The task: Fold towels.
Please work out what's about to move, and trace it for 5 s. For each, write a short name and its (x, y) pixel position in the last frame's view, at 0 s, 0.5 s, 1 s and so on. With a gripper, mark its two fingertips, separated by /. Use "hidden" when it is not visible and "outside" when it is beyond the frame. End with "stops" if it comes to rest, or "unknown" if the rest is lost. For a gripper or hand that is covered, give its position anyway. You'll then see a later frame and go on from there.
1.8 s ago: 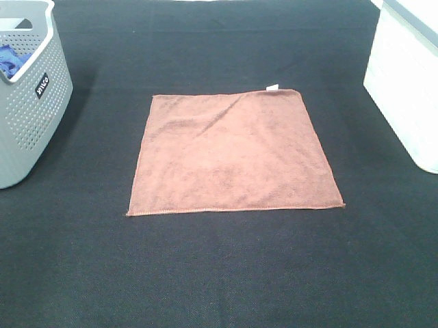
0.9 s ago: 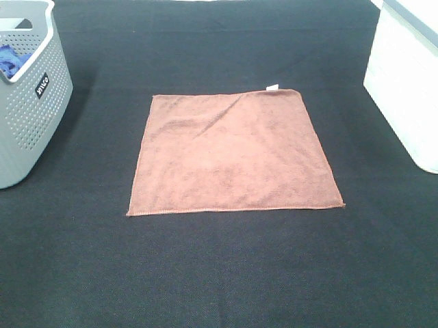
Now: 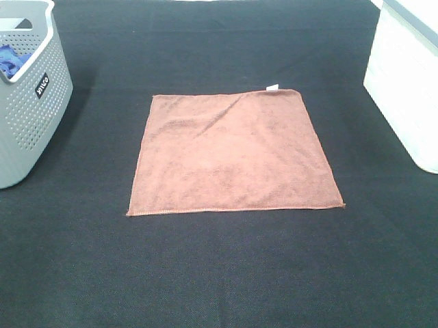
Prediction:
left gripper: outside outside outside outside outside outside (25, 168)/(0, 184) (87, 169)/(60, 187) (140, 171)/(112, 190) (161, 177)/(133, 195) (178, 184)/(154, 199)
right gripper: outside outside outside outside outside outside (372, 169)/(428, 186) (347, 169)/(396, 186) (322, 172)/(366, 187) (313, 173)/(350, 187) (304, 174)/(335, 187)

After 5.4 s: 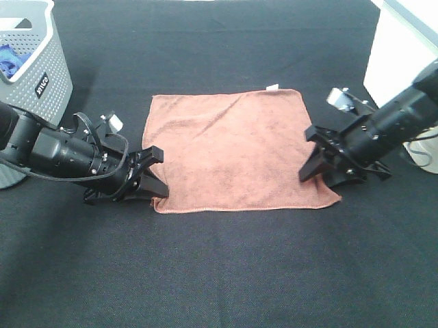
orange towel: (233, 154) (233, 154) (230, 157) (228, 159) (227, 160) (227, 153) (227, 148) (227, 150) (227, 150) (226, 149) (192, 138)
left gripper: (168, 193)/(165, 197) (165, 192)/(162, 196) (147, 205)/(144, 209) (139, 185)/(135, 189) (133, 160)/(129, 165) (144, 137)/(141, 141) (156, 125)/(153, 130) (168, 128)/(122, 137) (170, 139)/(131, 149) (153, 137)/(142, 141) (117, 106)/(113, 110)
right gripper: (300, 180)/(324, 187) (307, 185)/(315, 188) (313, 189)/(318, 192) (314, 168)/(319, 172) (312, 143)/(316, 146) (302, 125)/(307, 129) (295, 120)/(301, 124) (287, 123)/(327, 137) (288, 129)/(329, 143) stops

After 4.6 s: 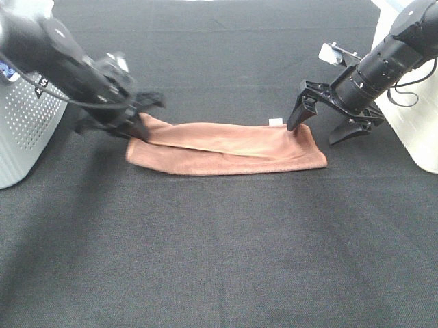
orange towel: (225, 148) (187, 137) (197, 136) (221, 147) (229, 150) (230, 148) (236, 149) (240, 150) stops
left gripper: (149, 136)/(144, 139) (115, 99)/(111, 103) (167, 87)/(161, 92) (237, 113)/(221, 124) (244, 86)/(217, 104) (213, 44)/(180, 68) (198, 42)/(167, 65) (197, 46)/(165, 68) (194, 43)/(161, 63) outside outside
right gripper: (289, 129)/(330, 143) (288, 129)/(330, 143) (288, 129)/(330, 144) (287, 129)/(328, 144) (276, 111)/(316, 131) (231, 102)/(268, 124) (218, 119)/(252, 137) (241, 126)/(275, 142) (268, 121)/(306, 134) (301, 74)/(349, 84) (332, 29)/(385, 51)

